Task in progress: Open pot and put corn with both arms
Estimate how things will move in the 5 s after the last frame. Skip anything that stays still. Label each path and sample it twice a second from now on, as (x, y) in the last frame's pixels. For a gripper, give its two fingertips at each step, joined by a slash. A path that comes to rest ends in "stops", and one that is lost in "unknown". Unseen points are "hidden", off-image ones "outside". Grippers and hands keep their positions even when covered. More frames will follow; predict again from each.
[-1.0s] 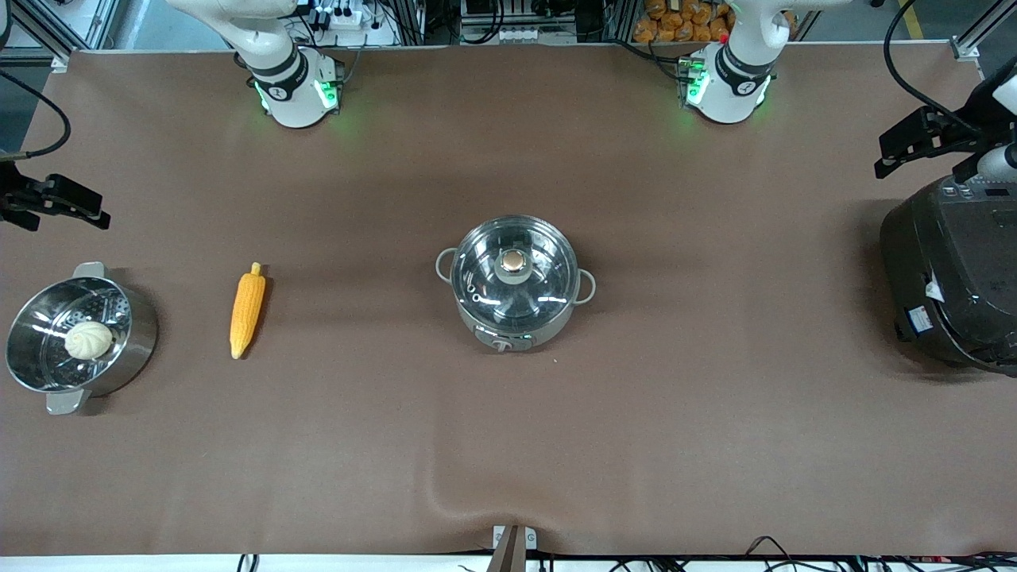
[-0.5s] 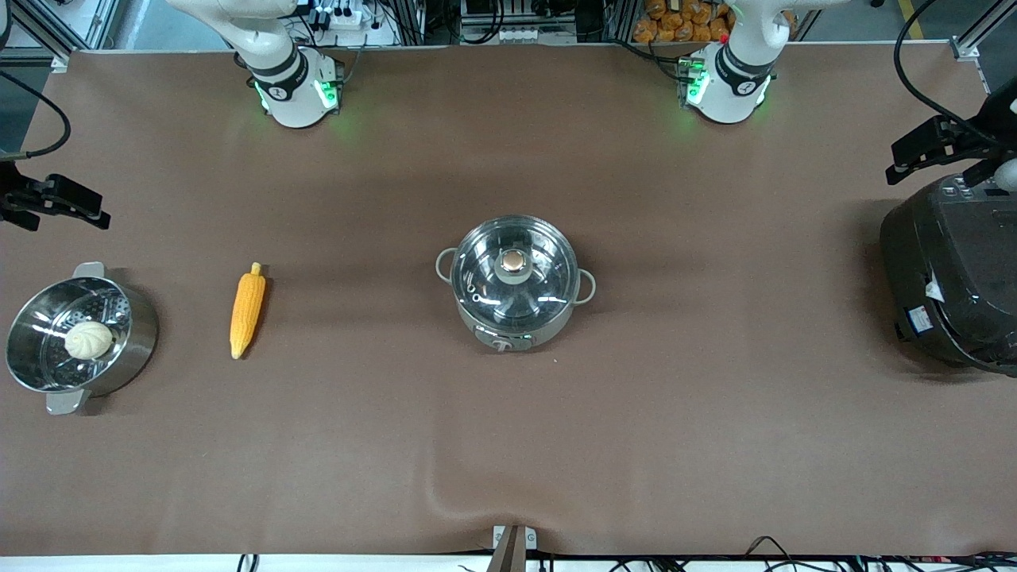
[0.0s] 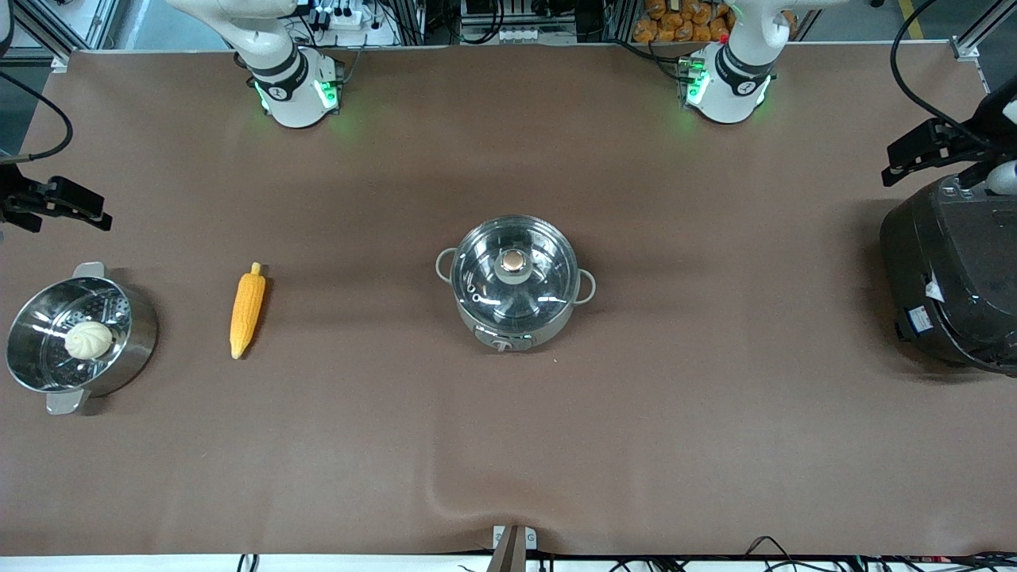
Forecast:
yellow corn cob: (246, 311) (246, 311) (246, 311) (246, 311) (246, 311) (245, 313) (230, 314) (267, 318) (314, 312) (349, 295) (467, 271)
round glass lid with knob: (515, 272) (515, 272) (515, 272) (515, 272) (515, 272) (515, 272) (515, 272) (515, 272) (521, 273) (574, 287) (705, 326)
robot's left gripper: (886, 182)/(957, 183) (868, 202)/(936, 204) (791, 263)/(851, 265) (624, 305)/(677, 299) (507, 268)/(555, 264) (485, 264)/(533, 262) (489, 268)/(535, 265) (501, 268)/(525, 265) (502, 265)/(527, 262) (553, 279)/(579, 273) (704, 331)/(730, 322)
robot's right gripper: (44, 227)/(108, 226) (72, 253)/(132, 252) (132, 291)/(184, 289) (188, 304)/(232, 302) (220, 309)/(260, 307) (235, 311)/(254, 309) (215, 311)/(233, 307) (258, 319)/(277, 315) (311, 307)/(330, 303) (325, 298)/(345, 295) (465, 265)/(484, 264)

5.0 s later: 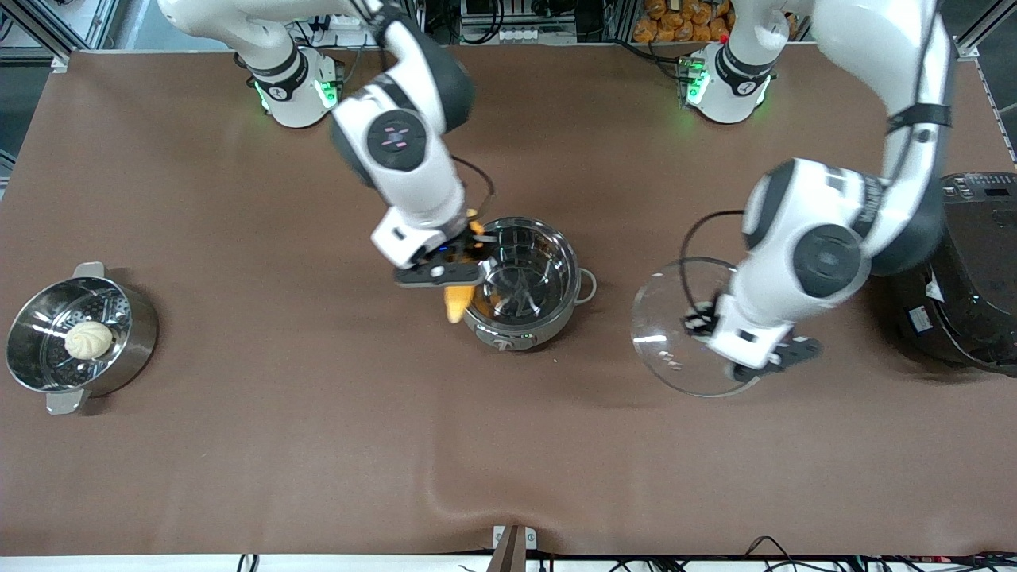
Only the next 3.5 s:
yellow corn cob: (462, 270) (526, 281) stops
round glass lid with knob: (702, 326) (739, 329) (732, 323) (726, 333) (721, 338) stops
robot's left gripper: (694, 329)/(721, 320) (733, 331)/(758, 324) (728, 323)/(752, 317) (721, 332)/(743, 326) (717, 339)/(740, 333) (720, 334)/(763, 321) (784, 284)/(837, 272) (813, 232)/(877, 234)
robot's right gripper: (455, 265)/(474, 265) (518, 278)/(537, 279) (486, 280)/(532, 285) (336, 319)/(387, 328) (160, 286)/(218, 282) (79, 206)/(144, 203) (69, 218)/(134, 221) (54, 210)/(118, 215)

